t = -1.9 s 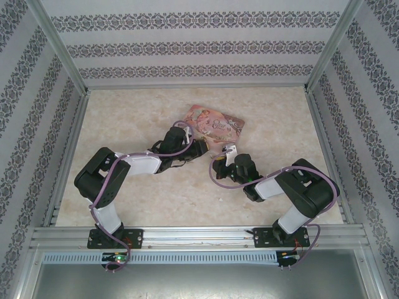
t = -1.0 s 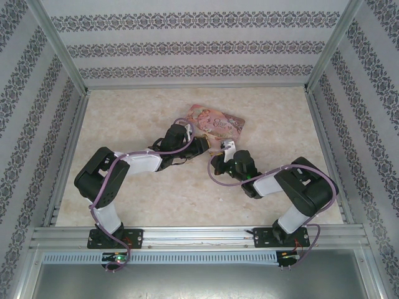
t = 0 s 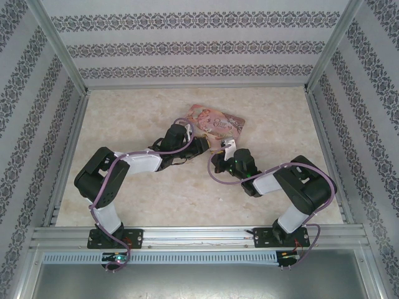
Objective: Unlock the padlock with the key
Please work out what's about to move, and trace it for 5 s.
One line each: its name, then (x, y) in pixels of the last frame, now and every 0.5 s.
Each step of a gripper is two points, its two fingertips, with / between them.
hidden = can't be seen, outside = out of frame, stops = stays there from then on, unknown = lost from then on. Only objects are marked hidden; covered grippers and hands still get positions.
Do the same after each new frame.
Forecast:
robot's left gripper: (206, 147)/(209, 146) (206, 147)/(209, 146) (206, 147)/(209, 146) (206, 147)/(209, 146) (206, 148)/(209, 146) (206, 147)/(209, 146) (205, 145)/(208, 143) (203, 147)/(206, 145) (201, 153)/(204, 151) (191, 153)/(197, 149) (188, 148)/(192, 144)
robot's right gripper: (212, 153)/(212, 153) (212, 153)/(212, 153) (211, 154)/(211, 154) (212, 154)/(212, 154) (211, 153)/(211, 153) (210, 152)/(210, 152) (207, 147)/(207, 147) (206, 149)/(206, 149) (205, 155)/(205, 155) stops

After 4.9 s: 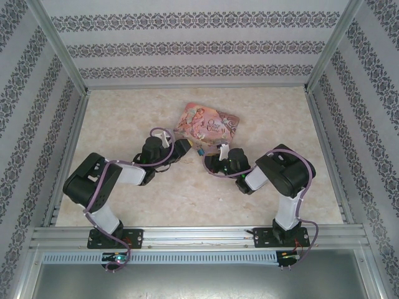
robot's left gripper: (188, 148)/(192, 144) (191, 152)/(194, 147) (196, 149)/(198, 145) (197, 149)/(199, 146) (198, 148)/(199, 146) (199, 148)/(200, 147) stops
robot's right gripper: (204, 157)/(204, 157) (202, 156)/(202, 156) (201, 155)/(201, 155) (201, 155)/(201, 155) (201, 155)/(201, 155) (201, 154)/(205, 155) (210, 154)/(220, 154) (215, 156)/(230, 148) (216, 165)/(230, 147) (217, 169)/(225, 149) (211, 167)/(215, 150)

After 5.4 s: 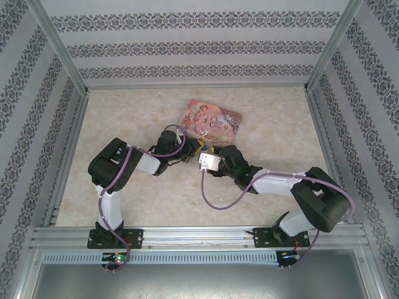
robot's left gripper: (202, 146)/(202, 145) (203, 146)/(203, 145) (203, 146)/(204, 145) (203, 146)/(204, 145) (203, 145)/(203, 145) (202, 144)/(203, 144) (202, 145)/(202, 145) (202, 148)/(204, 145) (199, 151)/(202, 145) (189, 146)/(193, 141) (178, 144)/(184, 139)
robot's right gripper: (208, 162)/(212, 151) (208, 158)/(210, 150) (207, 157)/(209, 151) (206, 154)/(207, 150) (206, 150)/(206, 150) (207, 149)/(207, 149) (205, 151)/(205, 151) (204, 152)/(204, 152) (205, 153)/(205, 153) (206, 153)/(206, 153) (210, 155)/(210, 155)

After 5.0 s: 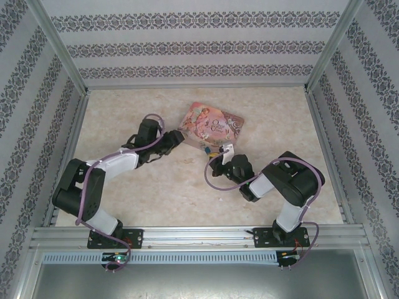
pink illustrated tin box: (211, 128) (212, 128) (212, 128) (212, 128) (212, 129) (209, 130) (205, 131) (201, 131) stops
small silver key: (209, 154) (213, 157) (212, 158) (212, 158) (199, 155) (199, 154) (202, 155) stops
robot's left gripper: (177, 144)/(184, 138) (172, 120)/(181, 115) (179, 123)/(189, 119) (182, 126)/(190, 122) (183, 127)/(190, 124) (180, 133)/(187, 129) (177, 140)/(184, 136) (174, 142)/(182, 138) (167, 134)/(175, 130) (185, 131)/(192, 128) (194, 136)/(200, 134)
robot's right gripper: (210, 155)/(210, 155) (213, 158)/(213, 158) (213, 159)/(213, 159) (212, 160)/(213, 160) (214, 160)/(218, 159) (217, 151)/(225, 151) (217, 141)/(225, 141) (216, 139)/(226, 138) (221, 142)/(231, 141) (216, 148)/(224, 148) (209, 148)/(216, 148)

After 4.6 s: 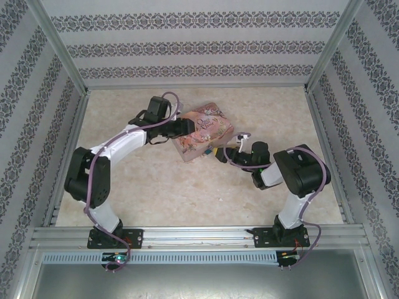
robot's right gripper: (214, 149)/(222, 149) (209, 148)/(216, 148) (207, 148)/(213, 147) (205, 149)/(211, 148) (206, 149)/(210, 148) (209, 150)/(210, 150) (211, 150)/(211, 150) stops

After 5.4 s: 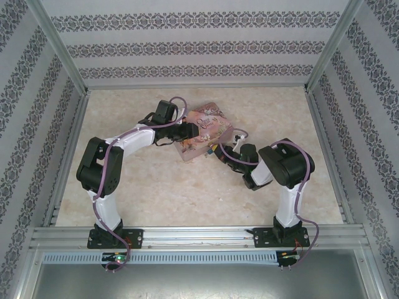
small blue padlock: (210, 150) (218, 150) (227, 148) (232, 148) (235, 154) (234, 167) (233, 179) (230, 188) (228, 191) stops
small silver key: (207, 155) (214, 154) (223, 152) (230, 152) (233, 159) (233, 172) (233, 185) (231, 194) (230, 197) stops
robot's left gripper: (193, 136)/(199, 135) (193, 136)/(199, 134) (189, 133)/(196, 131) (176, 130)/(185, 129) (156, 127)/(170, 126) (138, 132)/(157, 129) (129, 136)/(150, 132) (127, 137)/(148, 132) stops
robot's right gripper: (214, 147)/(214, 147) (223, 146)/(223, 146) (233, 144)/(233, 144) (238, 144)/(238, 144) (240, 147)/(240, 147) (236, 159)/(236, 159) (232, 175)/(232, 175) (230, 184)/(230, 184) (227, 188)/(227, 188) (226, 188)/(226, 188) (223, 185)/(229, 184)

